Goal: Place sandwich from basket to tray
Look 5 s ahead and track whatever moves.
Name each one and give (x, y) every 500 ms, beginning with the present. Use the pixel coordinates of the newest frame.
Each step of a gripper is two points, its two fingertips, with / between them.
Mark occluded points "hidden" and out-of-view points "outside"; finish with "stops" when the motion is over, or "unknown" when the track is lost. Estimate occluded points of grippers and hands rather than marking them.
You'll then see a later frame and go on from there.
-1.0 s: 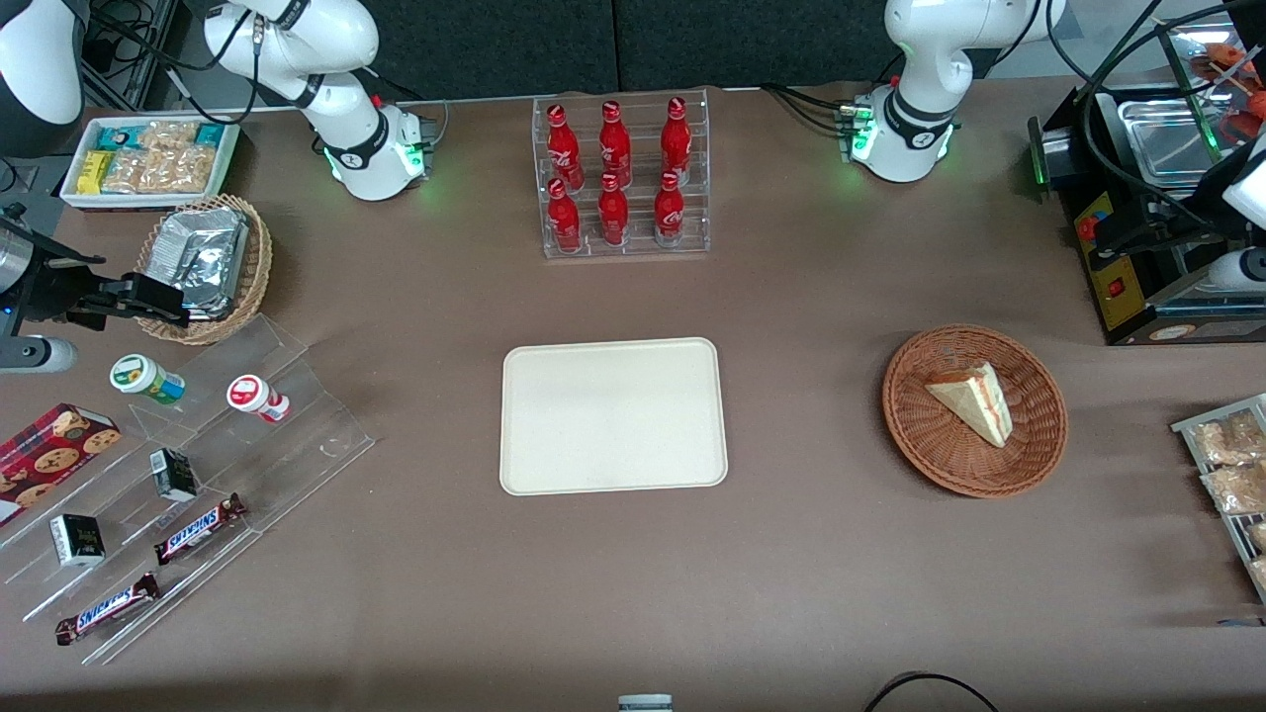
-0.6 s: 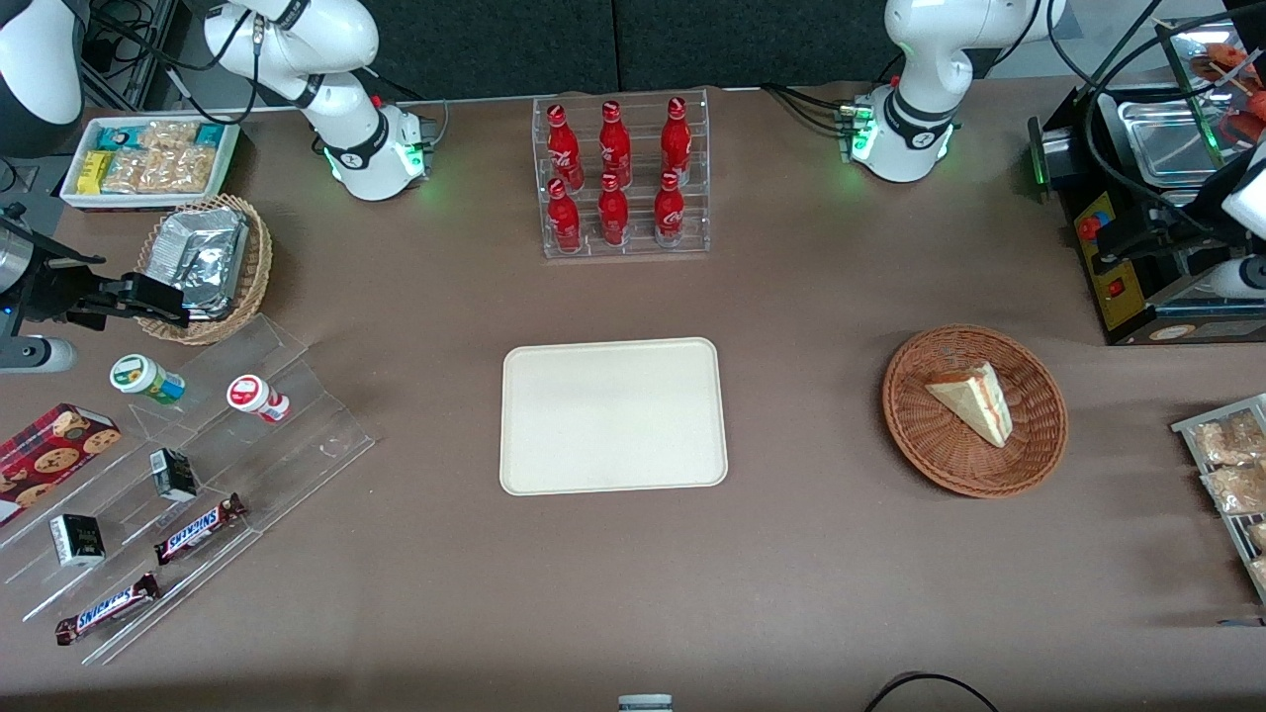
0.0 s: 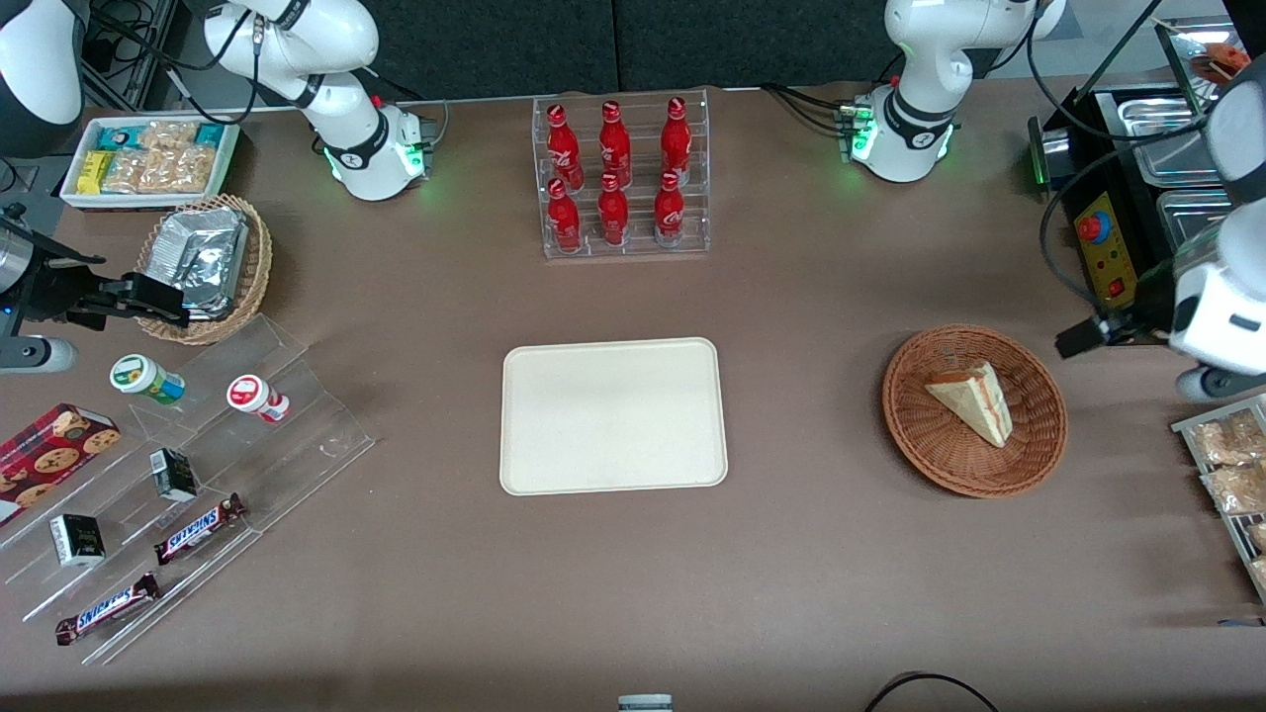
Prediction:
triangular sandwich: (975, 401) (975, 401) (975, 401) (975, 401) (976, 403) (976, 405) (977, 407) (994, 392) (960, 362) (854, 350) (752, 361)
gripper: (1063, 349)/(1133, 324) (1016, 396)/(1064, 359) (979, 406)/(1014, 367) (967, 398)/(999, 360) (960, 396)/(990, 360) (960, 395)/(981, 369) (970, 391)/(978, 382) (986, 372)/(996, 362) (954, 335)/(968, 325) (842, 307)/(859, 301) (731, 311)/(748, 308)

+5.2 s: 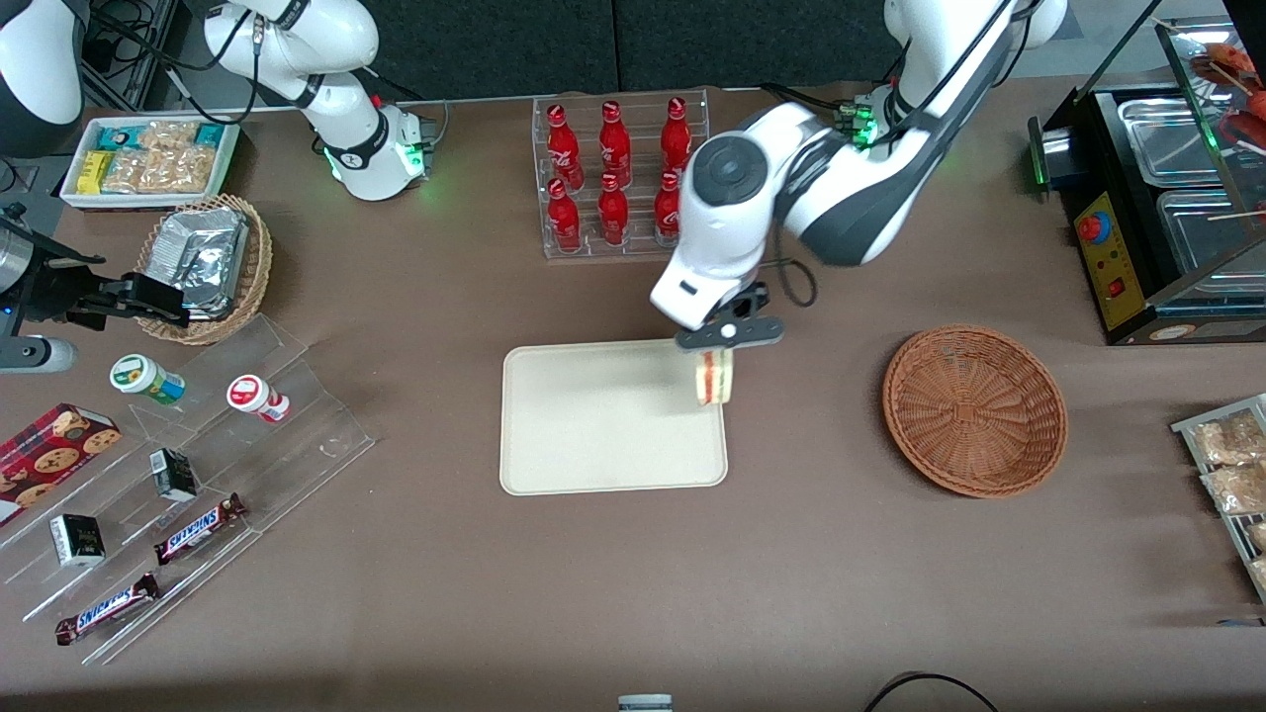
triangular sandwich: (712, 372) (680, 406) (661, 417) (649, 423) stops
gripper: (705, 326)/(722, 324) (668, 366)/(684, 363) (650, 380)/(665, 379) (643, 390)/(658, 388) (631, 393)/(667, 389) (628, 394)/(683, 382) (685, 393)/(744, 366) (790, 362)/(859, 334) (919, 330)/(999, 312) (1027, 300)/(1112, 291) (1058, 271)/(1142, 263)

